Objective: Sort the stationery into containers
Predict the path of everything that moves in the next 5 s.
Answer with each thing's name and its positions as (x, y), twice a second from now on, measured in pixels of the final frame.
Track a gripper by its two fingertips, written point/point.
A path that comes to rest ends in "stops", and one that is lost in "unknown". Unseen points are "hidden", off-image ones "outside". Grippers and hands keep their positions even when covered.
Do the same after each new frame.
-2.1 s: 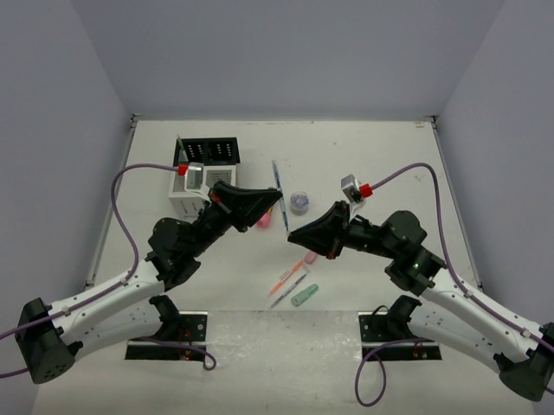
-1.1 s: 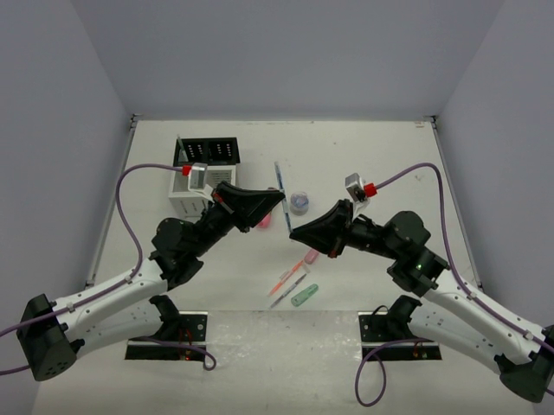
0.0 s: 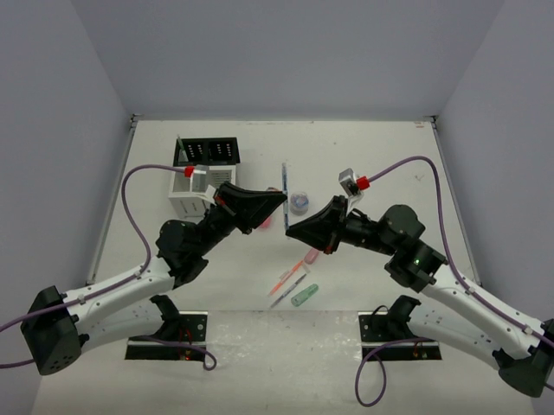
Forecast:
blue pen: (285, 197) (284, 198) (281, 198) (281, 196) (282, 195) (282, 193) (280, 192) (278, 192) (275, 190) (268, 188) (262, 186)
clear pen cap: (287, 231) (287, 231) (288, 231) (288, 229) (288, 226) (285, 225) (281, 224) (276, 224) (270, 227) (263, 236) (256, 245)
robot's left gripper: (286, 195)/(286, 195) (283, 198)/(283, 198) (281, 197)/(281, 197) (289, 199)/(290, 201) (291, 204)/(291, 204) (285, 200)/(285, 200) (280, 199)/(280, 199) (279, 200)/(279, 200) (278, 199)/(278, 199) (277, 198)/(277, 198) (254, 192)/(254, 192)
robot's right gripper: (288, 228)/(288, 228) (290, 227)/(290, 226) (289, 227)/(289, 226) (289, 224)/(289, 224) (288, 223)/(288, 223) (284, 218)/(285, 217) (280, 220)/(280, 219) (276, 222)/(276, 221) (271, 225)/(272, 223) (271, 231)/(271, 223) (287, 227)/(289, 217)

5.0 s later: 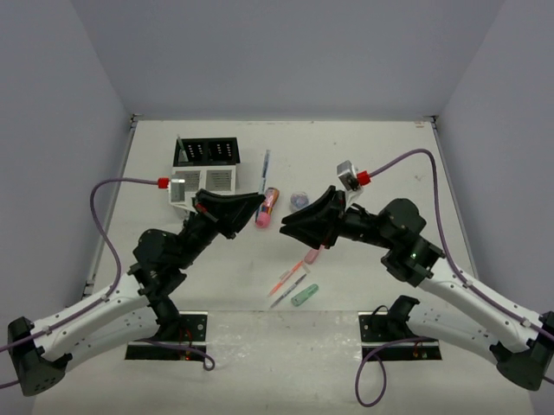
blue pen: (262, 186) (255, 191) (263, 200) (271, 211) (270, 219) (270, 218) (269, 212) (269, 209) (269, 211) (262, 219) (262, 220)
robot's left gripper: (263, 194)/(263, 194) (248, 198)/(248, 198) (263, 209)/(263, 209) (274, 215)/(274, 215) (266, 225)/(266, 225) (266, 223)/(266, 223) (270, 219)/(270, 219) (276, 216)/(276, 216) (278, 215)/(280, 217) (273, 208)/(279, 215) (267, 204)/(283, 221)
robot's right gripper: (281, 227)/(283, 220) (285, 224)/(295, 207) (299, 208)/(316, 179) (282, 241)/(285, 207) (285, 230)/(301, 195) (289, 213)/(308, 192) (265, 194)/(276, 190) (266, 188)/(268, 187) (260, 191)/(262, 190) (252, 203)/(254, 202) (264, 197)/(267, 196)

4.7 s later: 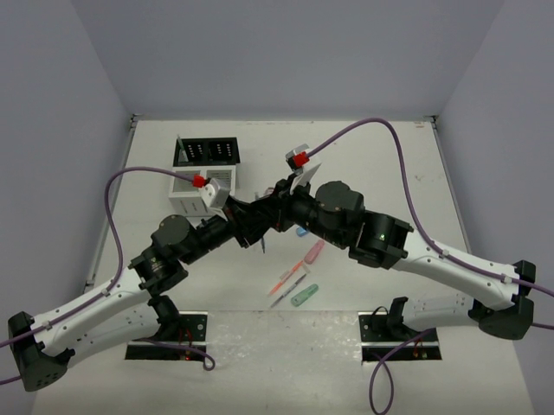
blue pen: (260, 222) (264, 218) (267, 215) (247, 208) (212, 210) (185, 212) (187, 214) (188, 214) (187, 214) (201, 213) (234, 211)
robot's left gripper: (273, 208)/(279, 215) (269, 207)/(280, 220) (280, 215)/(280, 216) (238, 194)/(239, 194) (179, 191)/(180, 191) (192, 210)/(193, 210) (195, 212)/(195, 212) (195, 212)/(195, 212) (194, 212)/(195, 212) (210, 206)/(210, 206) (261, 205)/(261, 205)
robot's right gripper: (254, 202)/(256, 201) (265, 196)/(267, 195) (266, 195)/(268, 194) (300, 191)/(330, 182) (264, 221)/(294, 218) (248, 229)/(266, 229) (253, 236)/(266, 236) (256, 241)/(263, 241) (257, 244)/(259, 244) (276, 247)/(276, 246) (290, 253)/(290, 253)

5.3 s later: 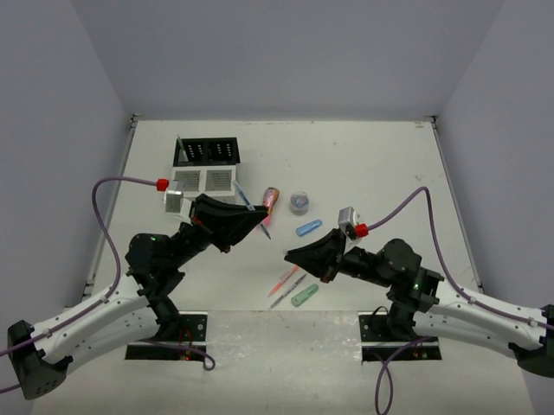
blue pen: (252, 210) (261, 219) (266, 225) (267, 225) (268, 225) (268, 224) (266, 221) (263, 217) (267, 207) (270, 200) (271, 199)
clear pen cap: (286, 253) (282, 255) (280, 256) (280, 256) (280, 255) (279, 251) (277, 246) (275, 242) (277, 234) (279, 229) (280, 229)
robot's left gripper: (266, 209)/(266, 210) (278, 224)/(278, 225) (279, 226)/(279, 227) (280, 226)/(280, 226) (281, 225)/(281, 226) (281, 225)/(281, 225) (281, 223)/(281, 224) (278, 220)/(278, 221) (280, 214)/(281, 218) (281, 219)/(281, 221) (282, 221)/(282, 222)
robot's right gripper: (286, 254)/(286, 254) (283, 254)/(283, 253) (280, 258)/(280, 257) (279, 258)/(280, 258) (280, 256)/(280, 256) (279, 252)/(279, 251) (278, 244)/(279, 244) (275, 240)/(276, 239) (276, 234)/(277, 233) (280, 228)/(280, 227) (278, 230)/(281, 225)

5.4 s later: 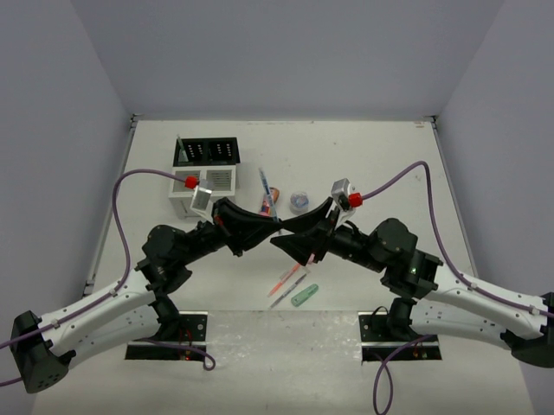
blue pen: (271, 200) (272, 201) (273, 203) (274, 204) (274, 204) (273, 204) (266, 209) (266, 211) (265, 212) (257, 211) (254, 206)
clear pen cap: (280, 229) (280, 230) (280, 231) (280, 233) (280, 233) (279, 233) (275, 236) (276, 237) (275, 236) (271, 232) (266, 227)
robot's left gripper: (281, 222)/(281, 222) (281, 225)/(281, 226) (282, 224)/(282, 225) (283, 226)/(283, 227) (283, 226)/(283, 227) (282, 218)/(284, 230) (268, 189)/(279, 215) (269, 186)/(273, 197) (278, 200)/(278, 201) (266, 200)/(266, 200) (257, 186)/(258, 187)
robot's right gripper: (272, 237)/(279, 223) (269, 238)/(273, 229) (269, 241)/(275, 230) (273, 238)/(275, 234) (274, 237)/(275, 235) (273, 236)/(274, 234) (269, 240)/(270, 238) (268, 242)/(269, 240) (273, 241)/(273, 239) (268, 234)/(269, 232) (265, 229)/(268, 222)

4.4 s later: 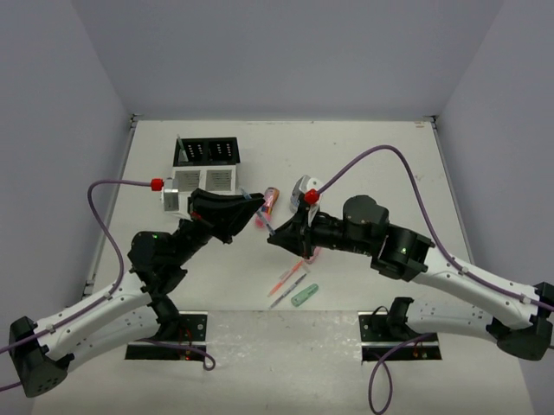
blue pen: (258, 212) (254, 207) (256, 196) hidden hidden hidden hidden (185, 150) stops
clear pen cap: (272, 232) (266, 229) (266, 219) hidden hidden hidden hidden hidden hidden hidden hidden
robot's left gripper: (266, 200)/(267, 201) (258, 187)/(258, 187) (248, 158)/(249, 158) (170, 107)/(170, 107) (178, 123)/(180, 122) (158, 126)/(185, 110) (176, 172)/(208, 166) (235, 228)/(260, 237) (276, 263)/(286, 272) (277, 274)/(285, 281) (274, 283)/(279, 288)
robot's right gripper: (269, 235)/(270, 233) (264, 229)/(266, 225) (280, 220)/(303, 197) (304, 231)/(327, 212) (303, 236)/(325, 216) (298, 227)/(325, 215) (320, 222)/(348, 220) (329, 248)/(357, 245) (335, 254)/(362, 250) stops

